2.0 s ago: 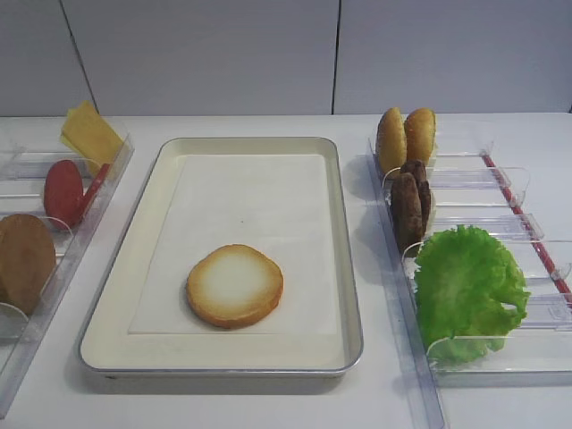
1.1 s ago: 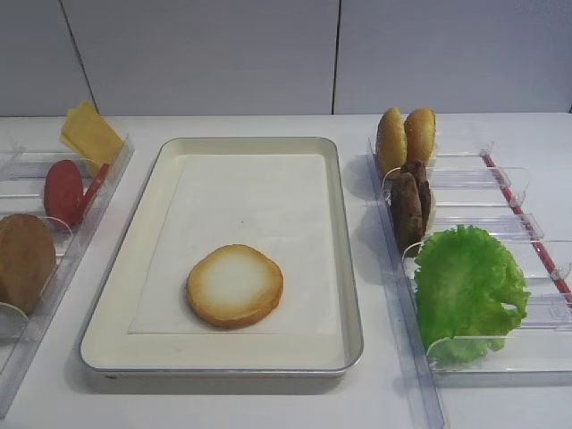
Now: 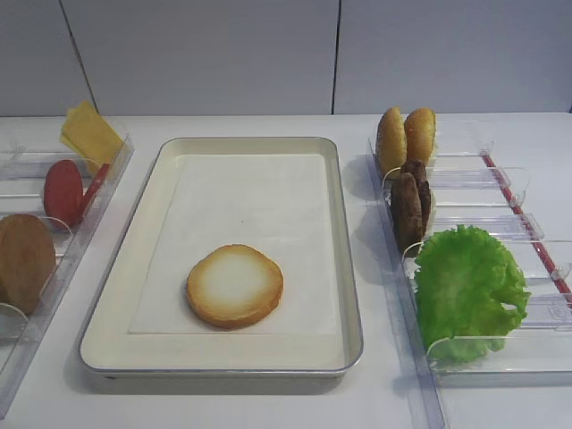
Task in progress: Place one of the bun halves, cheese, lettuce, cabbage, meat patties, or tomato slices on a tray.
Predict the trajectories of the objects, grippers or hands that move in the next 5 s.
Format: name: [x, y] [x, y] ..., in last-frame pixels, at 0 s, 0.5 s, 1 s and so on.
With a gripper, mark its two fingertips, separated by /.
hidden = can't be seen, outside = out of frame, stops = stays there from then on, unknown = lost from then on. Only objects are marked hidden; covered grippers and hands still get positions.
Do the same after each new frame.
green lettuce leaf: [461, 285] [461, 285] [461, 285] [461, 285] [461, 285] [460, 286] [459, 288] [405, 271] [341, 249] [277, 228] [214, 241]
robot's right gripper: outside outside outside [501, 260]/[567, 276] [454, 256]/[513, 273] [426, 262]/[482, 276] [429, 262]/[482, 275] [452, 270]/[461, 272] [437, 231]/[442, 232] [294, 205]/[299, 207] [206, 228]/[210, 231]

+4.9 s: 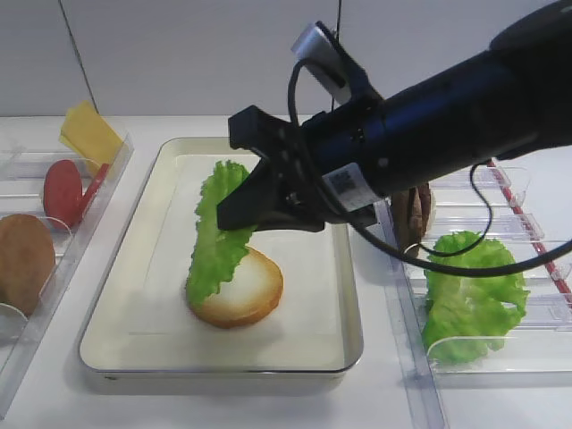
green lettuce leaf: [222, 232] [197, 265] [212, 278] [226, 272] [229, 275] [233, 278] stops
robot's right gripper: [224, 214]/[229, 216] [196, 244]/[200, 246] [228, 264]/[232, 266] [249, 258]/[253, 259] [249, 261]/[260, 263] [243, 259]/[274, 261] [277, 250]/[312, 244] [303, 239]/[341, 232] [322, 213]/[360, 205] [413, 157]/[459, 147] outside

